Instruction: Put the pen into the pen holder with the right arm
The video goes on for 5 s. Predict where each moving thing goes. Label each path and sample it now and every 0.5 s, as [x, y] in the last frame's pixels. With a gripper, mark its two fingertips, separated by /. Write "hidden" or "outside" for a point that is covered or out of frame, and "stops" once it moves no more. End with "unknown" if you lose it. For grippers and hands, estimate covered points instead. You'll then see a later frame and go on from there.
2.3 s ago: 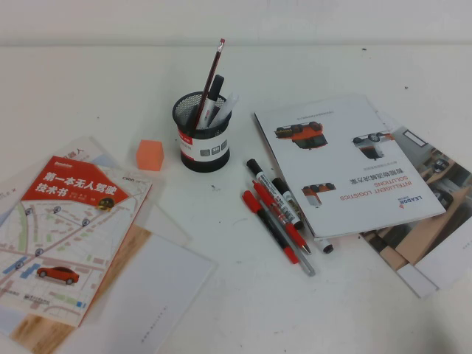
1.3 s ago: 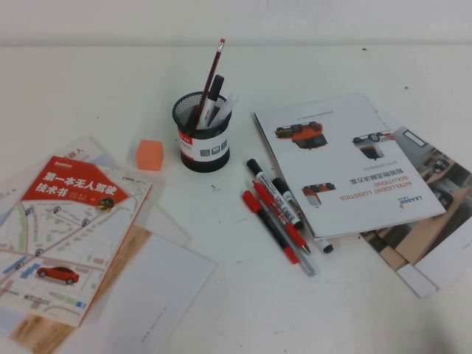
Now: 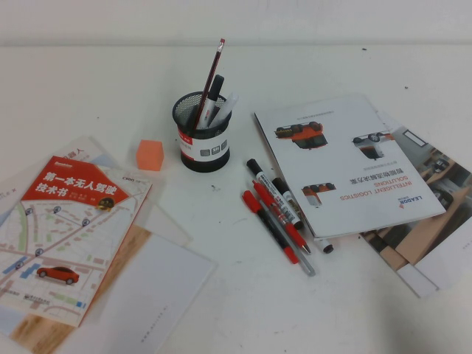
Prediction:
black pen with red cap: [270, 226] [270, 226] [270, 226] [270, 226] [270, 226] [270, 226] [260, 217] [242, 202] [225, 187] [217, 104] [204, 53]
black robot gripper: outside outside [398, 254]/[391, 237] [353, 255]/[363, 242] [300, 251]/[318, 239] [271, 246]/[289, 233] [254, 235]/[272, 223] [239, 218]/[254, 208] [225, 201]/[237, 192] [213, 131]/[226, 121] [199, 82]/[212, 73]

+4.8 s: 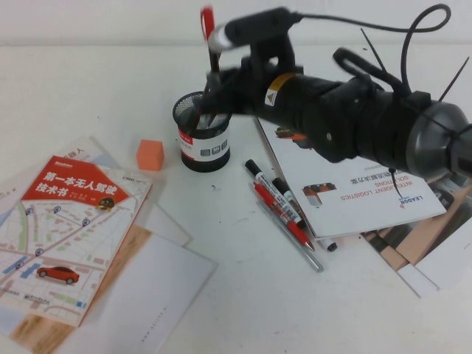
black pen with red cap: [212, 55] [192, 52] [187, 118] stops
black robot gripper: [206, 90]/[220, 77] [187, 71]/[200, 66] [184, 84]/[207, 74] [238, 156]/[236, 109] [293, 228]/[265, 144] [377, 288]/[345, 192] outside outside outside outside outside

